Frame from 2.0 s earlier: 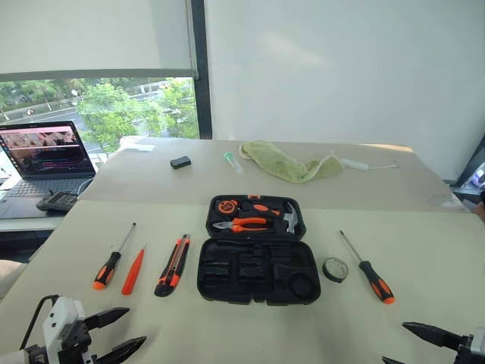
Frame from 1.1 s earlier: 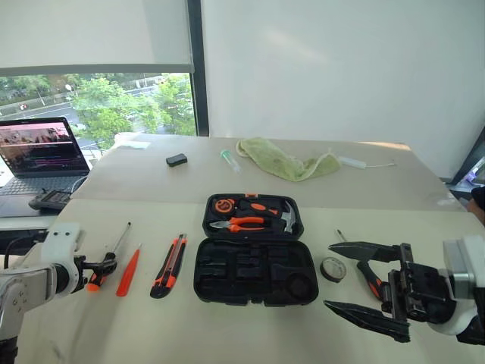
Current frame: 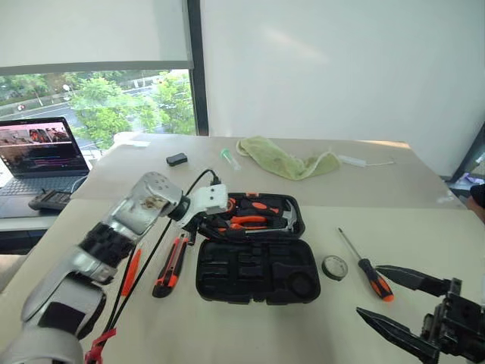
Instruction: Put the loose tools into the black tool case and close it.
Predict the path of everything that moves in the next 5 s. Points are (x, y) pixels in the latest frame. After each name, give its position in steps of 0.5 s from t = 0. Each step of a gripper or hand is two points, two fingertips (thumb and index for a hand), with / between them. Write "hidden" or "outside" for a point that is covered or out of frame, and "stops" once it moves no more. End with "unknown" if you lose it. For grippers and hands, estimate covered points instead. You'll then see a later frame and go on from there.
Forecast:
black and orange screwdriver: (239, 233) (236, 249) (241, 246) (244, 245) (242, 246) (242, 246) (242, 246) (242, 246) (242, 246) (242, 246) (237, 246)
black and orange screwdriver: (371, 271) (371, 271) (371, 271) (371, 271) (371, 271) (371, 271) (371, 271) (371, 271) (361, 256) (280, 246) (272, 256)
left gripper: (239, 232)/(236, 238) (235, 246)/(231, 251) (240, 243)/(236, 250) (246, 238)/(243, 245) (249, 235)/(249, 242) (248, 241)/(251, 255) (238, 257)/(243, 287) (229, 269)/(232, 313) (225, 249)/(235, 287) (188, 269)/(194, 310) (181, 272)/(190, 313)
right gripper: (374, 268)/(356, 308) (377, 261)/(355, 303) (380, 264)/(357, 305) (381, 266)/(357, 306) (385, 264)/(360, 300) (394, 268)/(366, 293) (401, 272)/(373, 287) (377, 270)/(368, 275) (368, 259)/(362, 265) (290, 242)/(288, 250) (282, 251)/(281, 260)
human hand on the left: outside outside outside outside outside outside (24, 196)/(21, 186) (21, 193)/(20, 184) (14, 196)/(11, 193) (14, 194)/(11, 190) (8, 201)/(6, 196)

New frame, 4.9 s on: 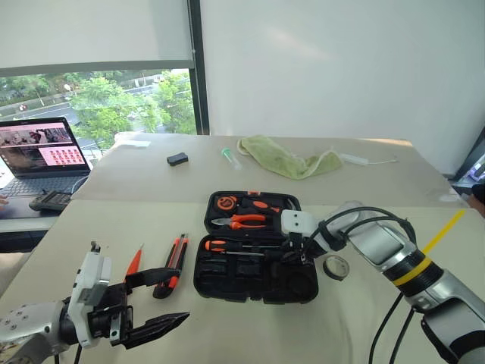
orange voltage tester pen: (133, 271) (129, 272) (129, 272) (129, 272) (129, 272) (131, 270) (192, 238) (230, 260) (237, 262) (238, 260) (238, 258)
left gripper: (181, 272)/(190, 313) (180, 273)/(191, 314) (178, 272)/(189, 310) (168, 259)/(184, 289) (137, 252)/(164, 263) (128, 268)/(142, 272) (187, 237)/(192, 245) (219, 257)/(221, 265) (227, 259)/(227, 266) (229, 257)/(229, 263) (232, 255)/(232, 260)
right gripper: (283, 250)/(281, 259) (281, 253)/(280, 262) (258, 256)/(256, 262) (255, 253)/(254, 259) (277, 238)/(270, 272) (293, 241)/(286, 286) (308, 248)/(300, 290) (340, 269)/(327, 310) (343, 271)/(327, 312) stops

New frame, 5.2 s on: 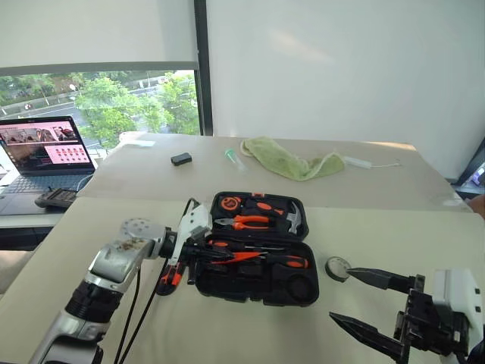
left gripper: (233, 254)/(233, 259) (242, 252)/(242, 268) (247, 248)/(246, 252) (247, 247)/(246, 252) (249, 261)/(248, 265) (252, 248)/(251, 253) (255, 247)/(254, 252) (253, 253)/(251, 258) (254, 256)/(252, 261) (251, 256)/(249, 260) (242, 257)/(241, 261)

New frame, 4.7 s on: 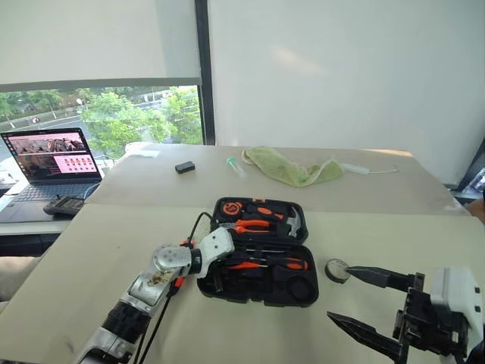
orange voltage tester pen: (238, 264) (233, 266) stops
orange and black utility knife: (173, 266) (173, 266) (173, 266) (173, 266) (175, 266) (187, 253) (217, 252) (242, 282) (240, 283) stops
left gripper: (249, 255)/(248, 259) (238, 258)/(236, 262) (227, 261)/(226, 265) (191, 247)/(205, 260) (170, 243)/(192, 264) (180, 244)/(197, 264) (206, 251)/(214, 263) (228, 280)/(232, 291) (235, 279)/(237, 287) (242, 278)/(242, 284) (247, 278)/(246, 283)
right gripper: (345, 269)/(327, 312) (342, 267)/(324, 309) (339, 258)/(322, 296) (326, 254)/(312, 290) (315, 253)/(306, 293) (314, 251)/(307, 297) (330, 254)/(315, 296) (344, 269)/(325, 310) (346, 271)/(327, 312) (348, 273)/(329, 314) (343, 269)/(323, 303)

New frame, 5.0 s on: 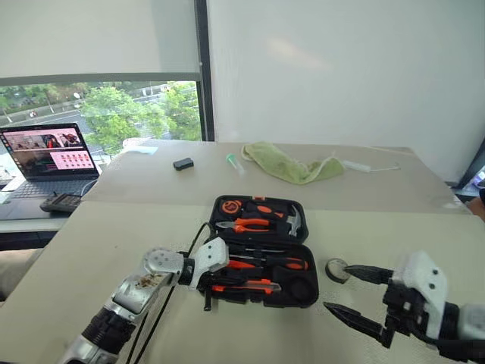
black and orange screwdriver: (241, 247) (241, 247) (241, 247) (241, 247) (241, 247) (239, 246) (236, 245) (235, 246) (235, 262) (236, 270) (241, 266)
black and orange screwdriver: (272, 261) (272, 261) (272, 261) (272, 261) (272, 261) (270, 259) (267, 257) (266, 258) (267, 276) (269, 282) (272, 281)
orange voltage tester pen: (230, 264) (230, 264) (230, 264) (230, 264) (230, 264) (229, 263) (226, 261) (226, 262) (224, 281) (226, 289) (229, 283)
orange and black utility knife: (239, 286) (239, 286) (239, 286) (239, 286) (239, 286) (238, 284) (235, 282) (234, 284) (234, 306) (238, 314) (237, 308)
roll of black tape: (336, 269) (336, 269) (347, 266) (308, 283) (303, 285) (299, 285) (295, 285) (295, 286) (299, 309) (304, 316) (302, 315)
black tool case: (258, 252) (258, 252) (258, 252) (258, 252) (258, 252) (255, 251) (252, 250) (251, 250) (252, 266) (256, 267) (258, 272)
left gripper: (247, 278)/(246, 283) (241, 249)/(244, 280) (234, 256)/(243, 295) (227, 259)/(236, 296) (224, 258)/(235, 292) (225, 230)/(229, 247) (226, 211)/(225, 216) (222, 211)/(222, 216) (213, 222)/(212, 227) (202, 224)/(203, 230) (197, 233)/(200, 238)
right gripper: (343, 269)/(323, 303) (348, 265)/(335, 278) (343, 262)/(333, 276) (307, 276)/(298, 297) (298, 279)/(292, 298) (301, 244)/(299, 255) (296, 222)/(296, 227) (293, 223)/(293, 228) (298, 235)/(298, 241) (306, 238)/(305, 243) (319, 252)/(316, 258)

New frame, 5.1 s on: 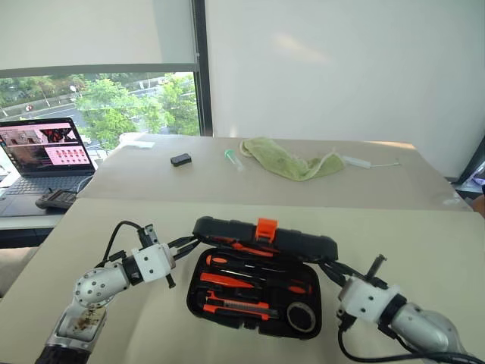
black tool case: (258, 275) (245, 300) (242, 297) (244, 282) (247, 271) (246, 270) (241, 256) stops
left gripper: (196, 237)/(200, 241) (149, 248)/(161, 264) (184, 251)/(187, 256) (179, 264)/(180, 268) (186, 230)/(187, 233) (238, 244)/(238, 247) (236, 245)/(236, 248) (234, 252)/(234, 256) stops
right gripper: (322, 259)/(318, 264) (358, 288)/(346, 315) (327, 291)/(325, 296) (303, 260)/(302, 265) (300, 249)/(298, 253) (283, 294)/(283, 298) (293, 263)/(289, 269) (282, 273)/(267, 290) (278, 275)/(261, 288) (272, 277)/(259, 287) (267, 272)/(255, 281)

